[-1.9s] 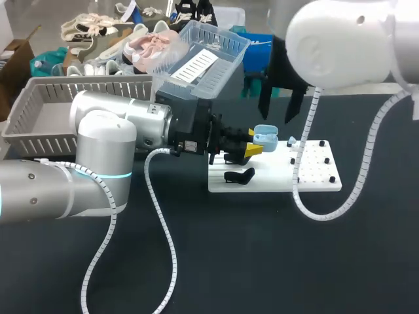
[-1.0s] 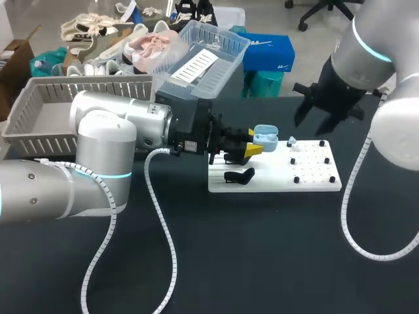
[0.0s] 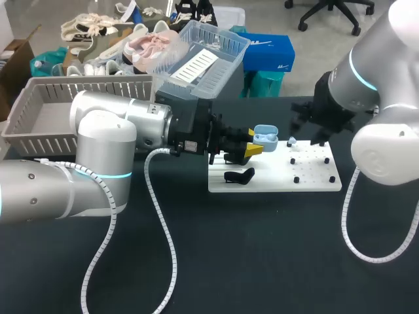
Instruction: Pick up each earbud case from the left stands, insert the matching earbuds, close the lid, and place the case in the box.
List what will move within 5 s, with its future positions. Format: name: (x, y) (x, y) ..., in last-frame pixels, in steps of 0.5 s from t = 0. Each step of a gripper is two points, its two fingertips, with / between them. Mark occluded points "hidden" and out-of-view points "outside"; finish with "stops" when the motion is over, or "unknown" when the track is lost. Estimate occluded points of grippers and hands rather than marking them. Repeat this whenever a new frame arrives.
light blue earbud: (292, 141) (292, 141) (292, 141) (292, 141) (292, 141) (291, 141) (291, 141) (294, 132) (296, 122) (293, 108) (286, 104)
robot's right gripper: (293, 136)/(312, 142) (287, 136)/(303, 141) (286, 138)/(301, 143) (286, 139)/(300, 144) (286, 140)/(298, 144) (287, 141)/(297, 144) (289, 141)/(294, 143) (289, 137)/(294, 139) (296, 123)/(302, 125) (297, 106)/(302, 108) (284, 103)/(290, 104)

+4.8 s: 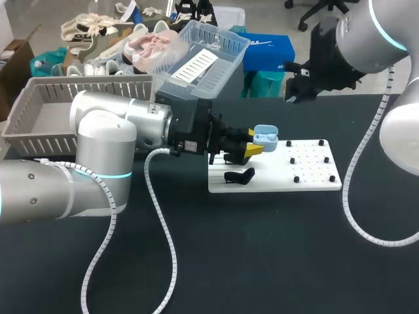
light blue earbud: (291, 99) (280, 112) (272, 122) (268, 125) (266, 127) (265, 128) (265, 128) (266, 128) (267, 129) (264, 132) (263, 133)
robot's right gripper: (290, 98)/(296, 100) (279, 110)/(285, 112) (270, 123)/(276, 124) (265, 127)/(271, 127) (259, 127)/(265, 127) (262, 128)/(268, 128) (260, 129)/(265, 129) (260, 133)/(264, 132) (265, 128)/(270, 128) (261, 131)/(266, 131) (259, 132)/(265, 132)

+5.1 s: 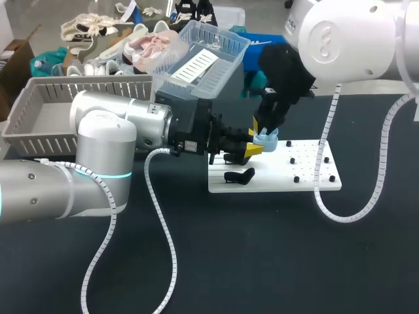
light blue earbud case: (265, 139) (265, 139) (265, 139) (265, 139) (266, 140) (266, 139) (266, 139) (266, 139) (266, 140) (265, 140) (244, 128)
robot's left gripper: (263, 141)/(262, 149) (263, 141)/(262, 149) (263, 141)/(262, 149) (263, 141)/(262, 149) (263, 141)/(262, 149) (263, 141)/(262, 149) (263, 141)/(262, 149) (263, 141)/(262, 149) (263, 141)/(262, 149) (263, 141)/(262, 149) (244, 126)/(244, 134)
robot's right gripper: (260, 132)/(265, 132) (261, 133)/(267, 133) (260, 132)/(265, 132) (259, 132)/(264, 132) (256, 133)/(268, 133) (255, 127)/(272, 128) (261, 124)/(292, 126) (269, 120)/(305, 128) (269, 127)/(305, 134) (270, 123)/(307, 130) (288, 127)/(324, 133)

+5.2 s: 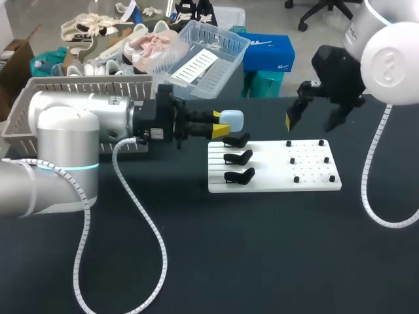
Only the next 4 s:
light blue earbud case: (231, 121) (216, 114) (187, 119) (156, 121) (130, 105) (109, 96) (113, 105) (113, 126) (120, 127)
robot's left gripper: (230, 122)/(230, 129) (213, 115)/(215, 122) (184, 121)/(187, 127) (150, 124)/(156, 129) (124, 108)/(130, 112) (101, 100)/(110, 104) (106, 108)/(115, 112) (103, 103)/(127, 113) (128, 103)/(150, 119)
robot's right gripper: (291, 128)/(325, 129) (297, 138)/(330, 133) stops

